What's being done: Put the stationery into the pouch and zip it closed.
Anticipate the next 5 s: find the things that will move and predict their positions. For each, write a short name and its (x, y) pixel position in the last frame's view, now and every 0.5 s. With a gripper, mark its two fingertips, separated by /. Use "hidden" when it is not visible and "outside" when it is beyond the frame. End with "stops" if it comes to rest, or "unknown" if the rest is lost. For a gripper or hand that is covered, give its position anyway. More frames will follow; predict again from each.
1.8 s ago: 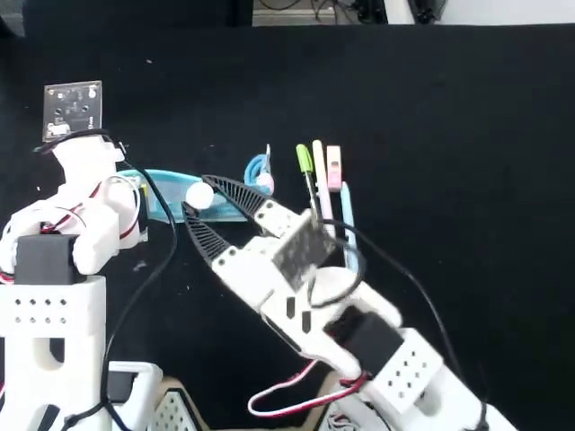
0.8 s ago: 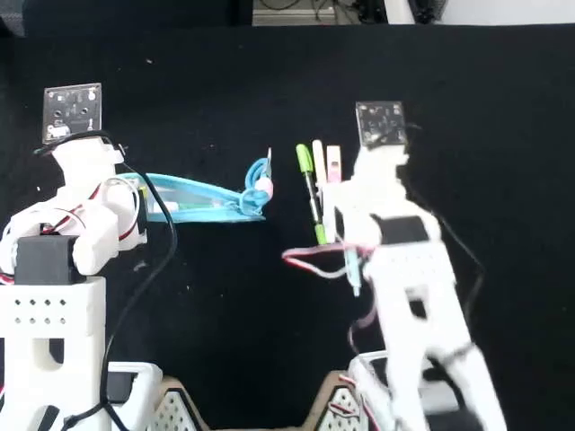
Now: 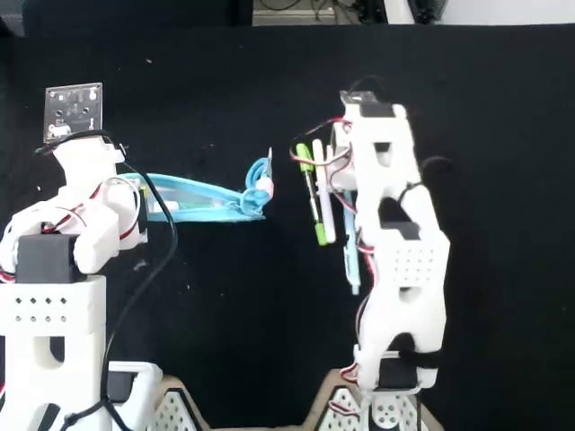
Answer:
light blue pen: (350, 238) (386, 233) (385, 233) (339, 212) (259, 214) (227, 211) (210, 204) (192, 198) hidden hidden hidden
right gripper: (343, 189)/(368, 187) (376, 189)/(389, 187) (370, 177)/(385, 174) (322, 193)/(342, 182) (256, 207)/(273, 190) (222, 207)/(237, 190) (198, 207)/(213, 187) (193, 211)/(215, 182) (256, 196)/(277, 177) (300, 176)/(325, 165) (326, 161)/(354, 157)

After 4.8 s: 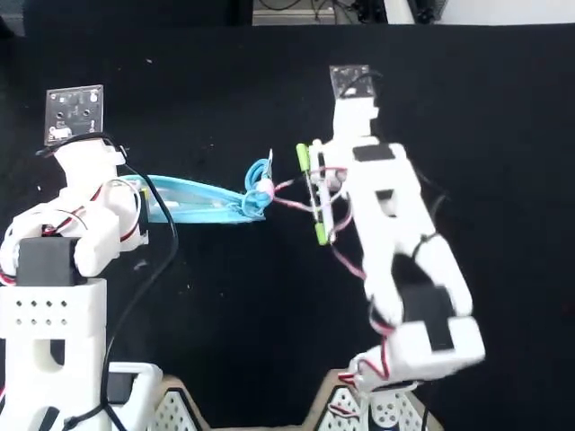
pink eraser: (334, 168) (334, 168) (344, 173) (356, 190) (356, 202) (364, 199) (367, 198) (334, 199) (261, 217) (204, 227) (197, 198)
right gripper: (326, 163)/(353, 158) (327, 158)/(356, 154) (336, 162)/(366, 159) (347, 175)/(372, 171) (347, 187)/(368, 184) (353, 185)/(371, 182) (355, 184)/(373, 179) (318, 191)/(340, 182) (243, 217)/(263, 198) (186, 231)/(202, 206) (180, 201)/(197, 178)

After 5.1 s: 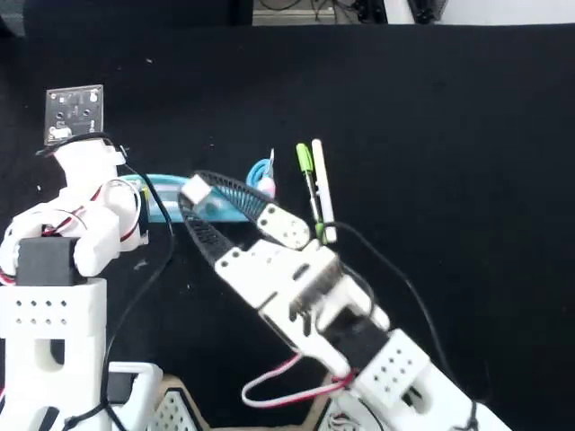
pink eraser: (196, 191) (204, 198) (208, 207) stops
white marker: (323, 191) (323, 191) (323, 191) (323, 191) (325, 192) (333, 192) (361, 195) (370, 208) (375, 207) (386, 206) (398, 206)
right gripper: (180, 194)/(197, 171) (181, 199)/(206, 165) (249, 164)/(309, 125) (314, 166)/(368, 149) (315, 166)/(359, 154) (322, 166)/(356, 157) (346, 171)/(375, 162) (354, 186)/(378, 178) (359, 183)/(374, 177) (369, 179)/(383, 174) (380, 176)/(394, 170)

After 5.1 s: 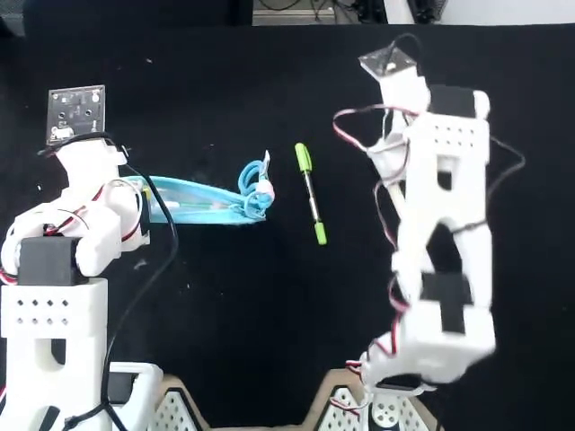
white marker: (401, 206) (358, 207) (318, 229) (234, 202) (208, 197) (205, 200) (205, 203) stops
green pen: (311, 193) (311, 193) (311, 193) (311, 193) (311, 193) (311, 193) (311, 193) (313, 192) (317, 191) (328, 194) (367, 219)
right gripper: (382, 175)/(396, 169) (333, 180)/(353, 168) (312, 216)/(343, 199) (222, 200)/(243, 179) (194, 198)/(209, 178) (234, 185)/(256, 168) (286, 168)/(318, 153) (310, 169)/(344, 156) (314, 183)/(346, 169) (324, 198)/(354, 184) (361, 217)/(387, 203)

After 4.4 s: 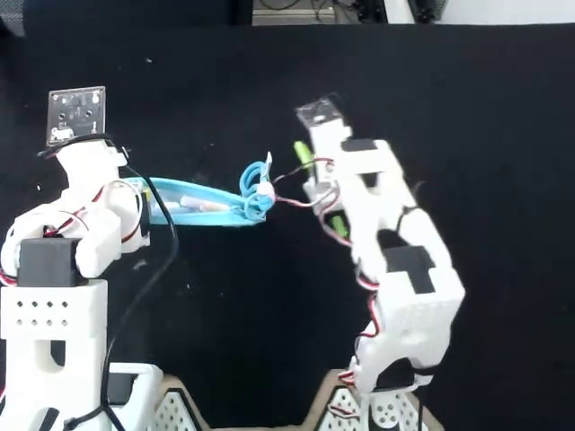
green pen: (321, 189) (359, 214) (376, 224) (383, 224) (394, 223) (407, 235) (377, 247) (319, 242) (227, 192) (208, 194) (200, 203)
right gripper: (317, 194)/(348, 181) (354, 213)/(380, 199) (363, 207)/(388, 195) (362, 193)/(384, 184) (373, 190)/(388, 183) (381, 192)/(395, 185) (343, 192)/(365, 181) (313, 222)/(342, 202) (223, 184)/(244, 159) (201, 189)/(220, 167) (194, 230)/(220, 189)

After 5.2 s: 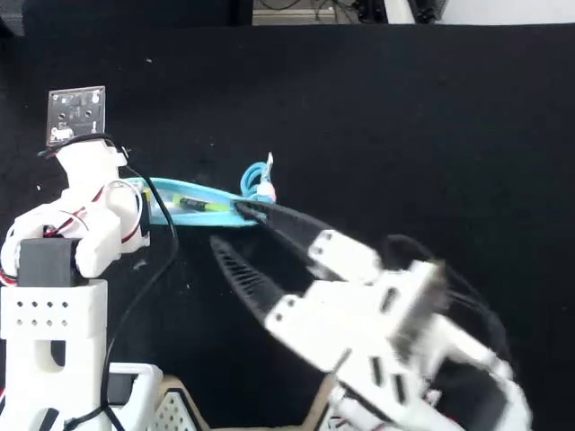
green pen: (199, 205) (199, 205) (199, 209) (194, 211) (189, 210) (189, 215) (189, 219) (190, 216) stops
blue zipper pouch: (197, 202) (197, 202) (197, 209) (192, 212) (188, 211) (188, 218) (189, 222) (189, 217) stops
right gripper: (211, 237)/(234, 202) (268, 192)/(300, 172) (263, 227)/(280, 194) (259, 239)/(270, 199) (254, 231)/(263, 187) (252, 239)/(257, 204) (252, 245)/(256, 221) (251, 230)/(255, 209) (246, 230)/(248, 214) (243, 248)/(246, 232) (248, 253)/(253, 237)

